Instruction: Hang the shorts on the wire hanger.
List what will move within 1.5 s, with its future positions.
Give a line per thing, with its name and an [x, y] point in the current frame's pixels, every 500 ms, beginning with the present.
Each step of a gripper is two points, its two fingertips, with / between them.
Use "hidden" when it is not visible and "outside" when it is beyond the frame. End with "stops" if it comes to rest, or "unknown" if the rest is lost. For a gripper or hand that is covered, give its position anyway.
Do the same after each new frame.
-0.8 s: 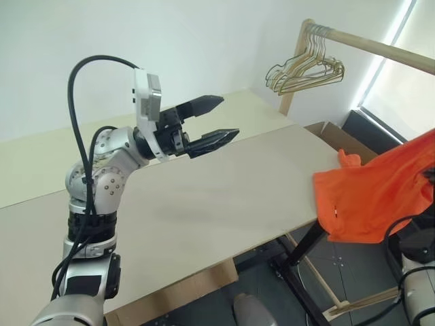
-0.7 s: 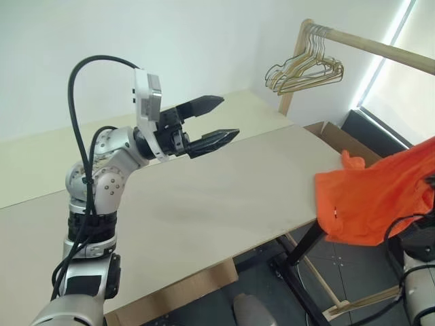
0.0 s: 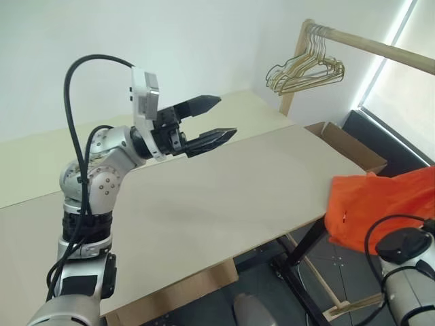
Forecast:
orange shorts: [385, 209] [389, 214] [391, 221] [416, 249]
left gripper: [221, 99]/[237, 130] [220, 100]/[235, 131] [190, 134]/[205, 162] [162, 168]/[179, 196]
right gripper: outside outside [342, 97]/[382, 92] [254, 168]/[272, 145]

